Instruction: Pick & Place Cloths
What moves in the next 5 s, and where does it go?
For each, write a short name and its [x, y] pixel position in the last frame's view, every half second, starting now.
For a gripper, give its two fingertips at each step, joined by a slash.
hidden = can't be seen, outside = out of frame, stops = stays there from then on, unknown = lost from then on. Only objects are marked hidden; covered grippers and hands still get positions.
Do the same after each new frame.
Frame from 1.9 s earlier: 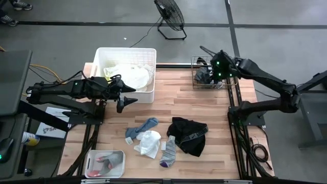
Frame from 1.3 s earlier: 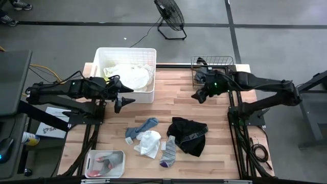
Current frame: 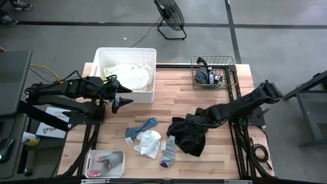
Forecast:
black underwear: [188, 135] [188, 135] [187, 135] [187, 134] [187, 133] [187, 132] [187, 131] [186, 120] [188, 109] [193, 93] [202, 74]
robot's right gripper: [190, 134]/[193, 124] [193, 140]/[193, 129] [190, 142]/[190, 131] [188, 141]/[189, 132] [189, 136]/[190, 133] [189, 133]/[190, 133] [189, 129]/[190, 129] [191, 118]/[191, 118] [194, 107]/[195, 107] [199, 93]/[199, 93] [207, 73]/[207, 73]

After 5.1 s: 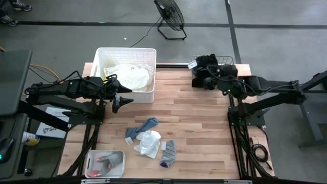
robot's left gripper: [132, 91]/[134, 100] [132, 91]/[134, 100] [132, 91]/[134, 99] [132, 91]/[134, 99] [132, 90]/[134, 99] [132, 90]/[134, 99] [132, 90]/[134, 99] [132, 90]/[134, 99] [132, 90]/[134, 99] [136, 99]/[137, 107] [143, 116]/[140, 125]
robot's right gripper: [209, 71]/[209, 71] [215, 66]/[216, 66] [214, 65]/[214, 65] [214, 66]/[214, 66] [208, 74]/[209, 74] [206, 77]/[207, 77] [206, 75]/[213, 75] [207, 68]/[217, 68] [210, 67]/[220, 67] [204, 77]/[213, 75] [200, 82]/[209, 79]

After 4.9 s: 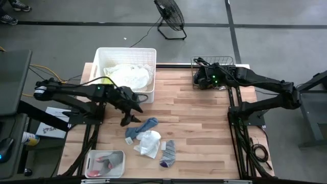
white underwear: [148, 144] [148, 144] [148, 144] [148, 144] [149, 144] [152, 137] [158, 124] [165, 111] [170, 93] stops
robot's left gripper: [142, 113]/[140, 122] [148, 126]/[145, 135] [153, 128]/[149, 137] [153, 130]/[149, 139] [152, 132]/[150, 137] [151, 135]/[151, 135] [156, 128]/[156, 128] [162, 108]/[162, 108] [166, 89]/[166, 89] [166, 84]/[166, 84] [167, 84]/[167, 84]
robot's right gripper: [201, 81]/[210, 78] [200, 84]/[209, 80] [199, 84]/[208, 80] [199, 85]/[208, 82] [199, 86]/[208, 82] [199, 86]/[208, 82] [197, 89]/[206, 84] [186, 98]/[192, 90] [182, 96]/[187, 85] [183, 93]/[187, 79] [178, 89]/[181, 75]

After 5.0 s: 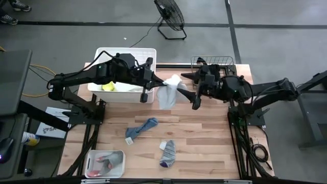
white underwear: [171, 91] [170, 92] [170, 94] [171, 91] [172, 88] [174, 85] [190, 76] [206, 66] [210, 72] [208, 74] [207, 74]
robot's left gripper: [167, 84]/[167, 84] [167, 84]/[167, 84] [167, 84]/[167, 84] [167, 85]/[167, 85] [166, 84]/[165, 88] [155, 72]/[155, 85] [142, 74]/[142, 87] [140, 76]/[141, 88] stops
robot's right gripper: [178, 89]/[181, 75] [170, 91]/[172, 79] [169, 92]/[171, 82] [169, 89]/[170, 86] [170, 88]/[170, 87] [176, 81]/[176, 80] [195, 67]/[196, 67] [210, 62]/[211, 62] [215, 62]/[216, 62] [208, 66]/[209, 66] [202, 74]/[203, 74]

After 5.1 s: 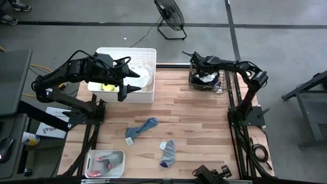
robot's left gripper: [140, 77]/[141, 88] [140, 76]/[141, 88] [140, 76]/[141, 88] [138, 78]/[140, 89] [139, 88]/[140, 98] [136, 103]/[137, 113] [130, 115]/[129, 125] [134, 121]/[131, 130] [138, 124]/[135, 133] stops
robot's right gripper: [201, 75]/[202, 74] [201, 73]/[203, 73] [201, 69]/[209, 68] [203, 69]/[211, 68] [202, 79]/[209, 77] [199, 88]/[205, 85] stops

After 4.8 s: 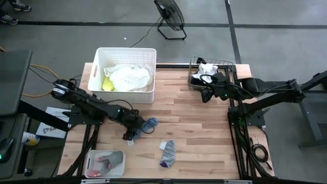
blue sock: [141, 128] [141, 129] [140, 129] [134, 130] [122, 138] [110, 151] [103, 160] [104, 161] hidden hidden [105, 163]
robot's left gripper: [138, 125]/[136, 133] [139, 129]/[138, 130] [136, 131]/[136, 131] [131, 132]/[131, 132] [120, 142]/[120, 142] [108, 154]/[108, 154] [96, 165]/[96, 165] [103, 165]/[103, 165] [108, 162]/[108, 162] stops

